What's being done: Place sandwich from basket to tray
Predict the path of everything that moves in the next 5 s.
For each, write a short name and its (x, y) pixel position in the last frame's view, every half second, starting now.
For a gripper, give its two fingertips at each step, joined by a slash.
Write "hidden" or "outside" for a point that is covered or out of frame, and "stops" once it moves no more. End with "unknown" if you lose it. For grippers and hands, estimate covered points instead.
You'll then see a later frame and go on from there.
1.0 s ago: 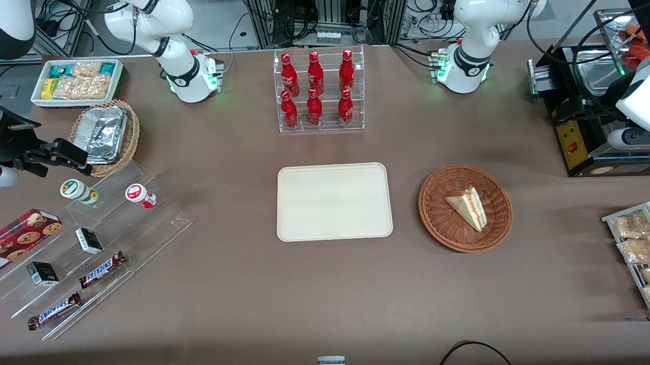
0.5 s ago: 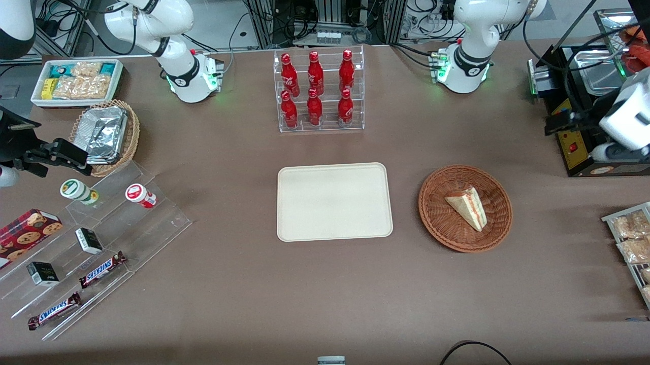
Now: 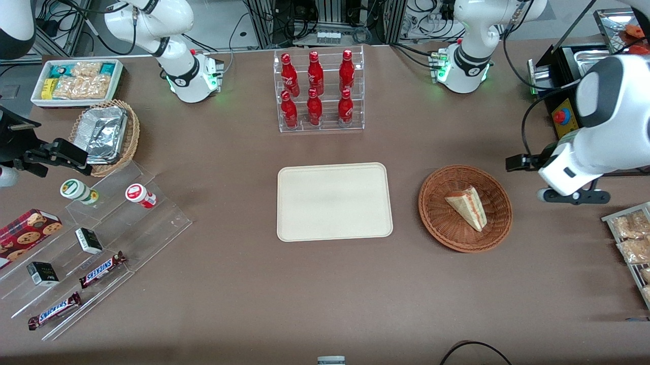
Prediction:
triangular sandwich: (468, 207) (468, 207) (468, 207) (468, 207) (468, 207) (468, 207) (468, 207) (477, 202) (456, 197) (412, 202) (369, 207)
right gripper: (548, 197)/(577, 197) (525, 205)/(550, 203) (510, 208)/(530, 200) (497, 208)/(513, 194) (482, 209)/(496, 195) (474, 211)/(487, 199) (472, 211)/(482, 201) (480, 207)/(490, 198) (460, 203)/(471, 194) (413, 207)/(425, 201) (365, 209)/(378, 205)

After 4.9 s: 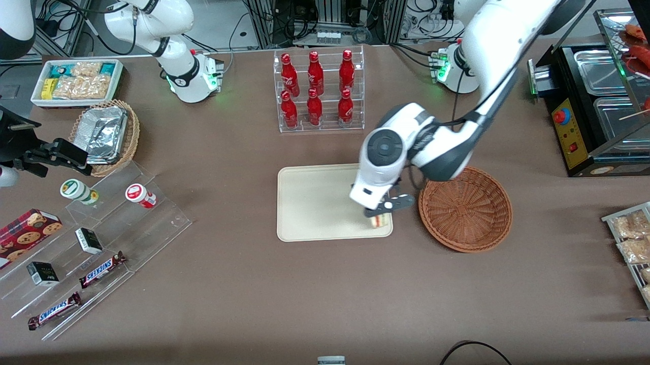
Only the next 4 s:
triangular sandwich: (374, 207) (345, 206) (335, 204) stops
right gripper: (370, 209)/(383, 205) (340, 208)/(353, 204) (329, 207)/(342, 204) (327, 207)/(341, 204) (324, 207)/(346, 202) (343, 205)/(367, 198) (408, 200)/(433, 193) (473, 194)/(499, 188) (538, 189)/(565, 184)

